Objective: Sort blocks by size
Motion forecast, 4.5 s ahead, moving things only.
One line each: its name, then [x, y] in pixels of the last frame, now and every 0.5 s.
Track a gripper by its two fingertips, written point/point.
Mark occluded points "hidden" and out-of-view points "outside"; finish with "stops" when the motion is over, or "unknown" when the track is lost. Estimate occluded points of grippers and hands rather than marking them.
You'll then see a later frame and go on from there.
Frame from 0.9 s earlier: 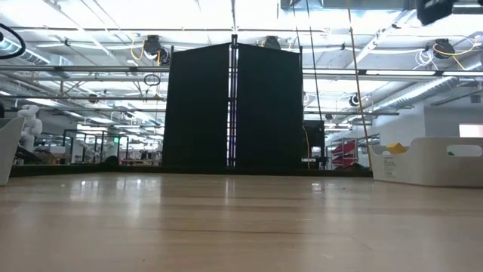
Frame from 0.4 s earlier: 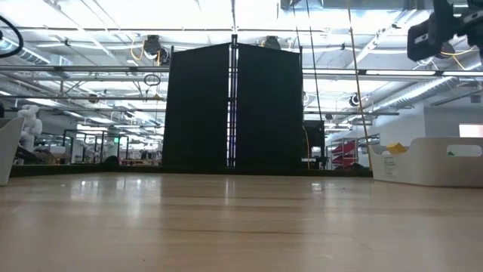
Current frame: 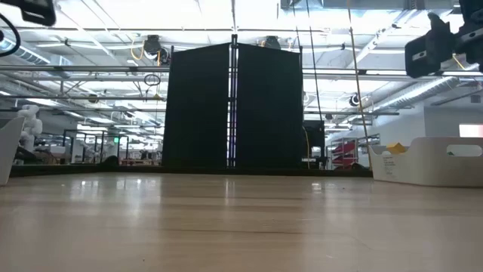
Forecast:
robot's left gripper: outside outside [107, 14]/[107, 14] stops
robot's right gripper: outside/[430, 15] [481, 4]/[432, 27] [428, 35]/[397, 49] [413, 43]/[388, 57] [391, 57]/[374, 69] stops

